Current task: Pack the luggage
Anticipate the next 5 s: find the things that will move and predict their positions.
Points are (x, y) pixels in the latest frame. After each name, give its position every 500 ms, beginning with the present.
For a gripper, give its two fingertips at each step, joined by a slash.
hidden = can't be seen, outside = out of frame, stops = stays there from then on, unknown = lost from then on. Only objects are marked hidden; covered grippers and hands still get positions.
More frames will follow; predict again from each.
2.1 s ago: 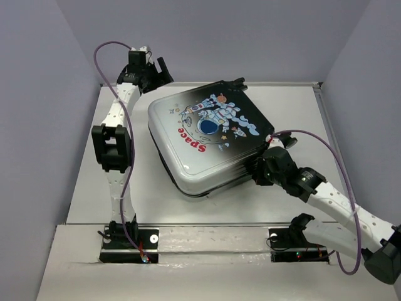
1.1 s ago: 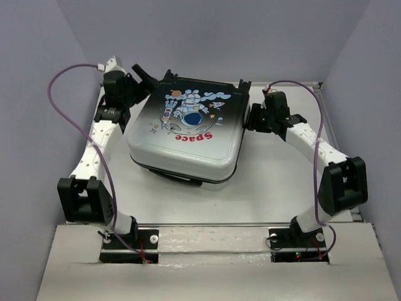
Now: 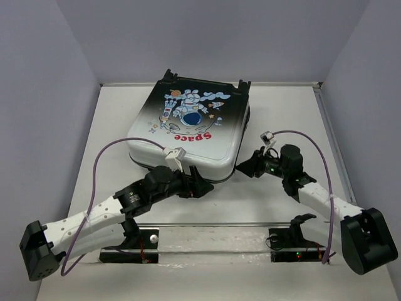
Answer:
space-print hard-shell suitcase: (190, 130) (190, 130) (190, 130) (190, 124) (196, 118) (197, 117) (197, 117) (197, 117) (196, 116) (199, 114) (198, 113)
robot's left gripper: (197, 185)/(212, 186) (193, 178)/(210, 179) (194, 177)/(211, 178) (192, 168)/(211, 168) (202, 160)/(221, 160) (198, 148)/(216, 149) (202, 156)/(220, 159) (204, 159)/(222, 162) (206, 157)/(225, 160) (222, 151)/(241, 156) (226, 150)/(244, 155)
robot's right gripper: (235, 167)/(238, 165) (231, 170)/(235, 166) (231, 168)/(231, 168) (228, 179)/(228, 179) (210, 206)/(210, 206) (240, 165)/(247, 166) (232, 166)/(240, 162) (231, 163)/(238, 159) (232, 161)/(232, 161) (233, 168)/(233, 168) (216, 166)/(216, 166)

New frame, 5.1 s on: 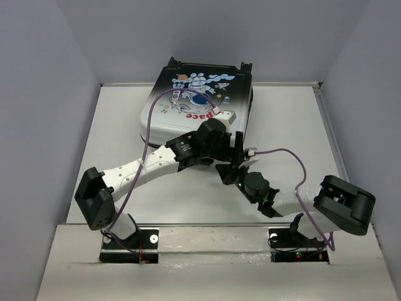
space-print hard-shell suitcase: (198, 113) (197, 114) (198, 114) (201, 117) (205, 121) (209, 124) (214, 123) (218, 122) (222, 121) stops
robot's left gripper: (225, 149)/(244, 154) (127, 96)/(146, 86) (134, 113)/(150, 104) (147, 115)/(164, 107) (149, 120)/(165, 112) (156, 126)/(173, 119) (162, 130)/(180, 125) (180, 141)/(199, 138) (197, 149)/(218, 151) (174, 117)/(194, 114) (172, 155)/(189, 153)
robot's right gripper: (215, 166)/(215, 166) (214, 168)/(214, 168) (214, 169)/(214, 169) (189, 165)/(189, 165) (170, 169)/(170, 169) (201, 150)/(219, 139) (249, 112)/(266, 117) (246, 91)/(260, 95) (242, 80)/(257, 83) (254, 88)/(262, 86) (244, 173)/(247, 173)

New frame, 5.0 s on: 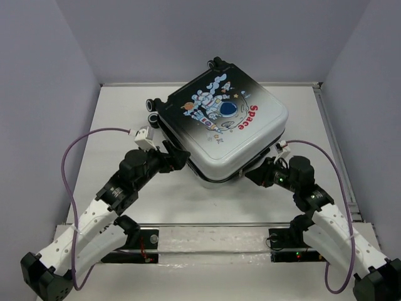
robot's left gripper: (172, 155)/(189, 153) (150, 116)/(165, 105) (152, 106)/(164, 94) (159, 103)/(167, 90) (161, 100)/(165, 91) (158, 72)/(163, 63) (155, 93)/(160, 84) (150, 99)/(159, 87) (144, 111)/(160, 102) (186, 169)/(201, 170) (202, 179)/(212, 181)
robot's right gripper: (244, 173)/(247, 173) (237, 174)/(244, 172) (236, 175)/(243, 173) (236, 176)/(242, 173) (236, 176)/(242, 173) (235, 176)/(243, 174) (237, 176)/(242, 174) (237, 175)/(242, 174) (237, 174)/(243, 173) (237, 170)/(241, 169) (236, 171)/(236, 171)

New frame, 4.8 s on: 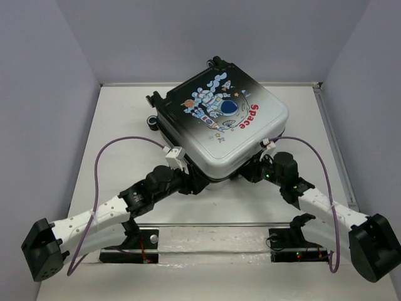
space-print hard-shell suitcase: (222, 121) (222, 118) (225, 116) (225, 119) (225, 120) (222, 121) (211, 120) (210, 121) (221, 126) (225, 128) (223, 123)
robot's left gripper: (196, 178)/(208, 181) (210, 175)/(219, 177) (211, 169)/(228, 173) (156, 105)/(173, 97) (153, 105)/(166, 94) (163, 96)/(169, 87) (142, 105)/(147, 97) (151, 139)/(155, 132) (160, 147)/(165, 140) (159, 148)/(164, 142) (190, 162)/(197, 159)
robot's right gripper: (237, 169)/(238, 168) (223, 186)/(223, 186) (212, 185)/(212, 185) (212, 189)/(212, 189) (211, 192)/(211, 192) (211, 192)/(211, 192) (221, 181)/(221, 181) (209, 175)/(209, 175) (177, 183)/(177, 183) (179, 187)/(179, 187) (221, 178)/(221, 178)

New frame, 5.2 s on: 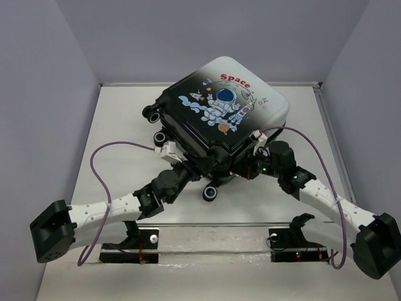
robot's left gripper: (205, 161)/(215, 159) (232, 156)/(243, 157) (225, 157)/(236, 158) (225, 157)/(235, 158) (224, 156)/(234, 157) (236, 155)/(246, 156) (217, 143)/(236, 146) (129, 130)/(151, 126) (142, 119)/(163, 121) (156, 117)/(165, 120) (164, 127)/(175, 129)
robot's right gripper: (230, 168)/(230, 168) (233, 183)/(233, 183) (239, 172)/(247, 170) (235, 170)/(243, 166) (235, 167)/(235, 167) (226, 172)/(226, 172) (224, 171)/(224, 171) (224, 173)/(224, 173) (222, 174)/(222, 174) (223, 173)/(223, 173) (239, 163)/(239, 163)

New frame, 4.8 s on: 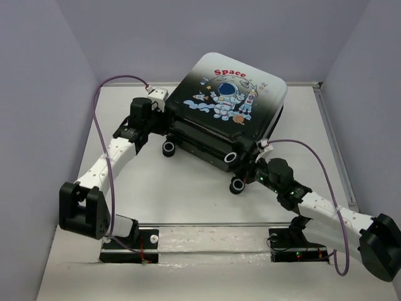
space-print hard-shell suitcase: (225, 115) (224, 111) (233, 115) (238, 119) (242, 122) stops
robot's left gripper: (159, 122)/(171, 125) (180, 140)/(190, 140) (211, 156)/(219, 153) (204, 151)/(213, 148) (212, 158)/(220, 155) (214, 157)/(224, 153) (209, 154)/(219, 148) (198, 152)/(210, 147) (188, 175)/(196, 175) (197, 166)/(209, 169) (199, 161)/(208, 162)
robot's right gripper: (231, 167)/(231, 167) (250, 157)/(250, 157) (210, 168)/(210, 168) (193, 167)/(193, 167) (202, 180)/(216, 171) (199, 167)/(217, 158) (196, 162)/(213, 152) (197, 156)/(209, 150) (202, 157)/(214, 152) stops

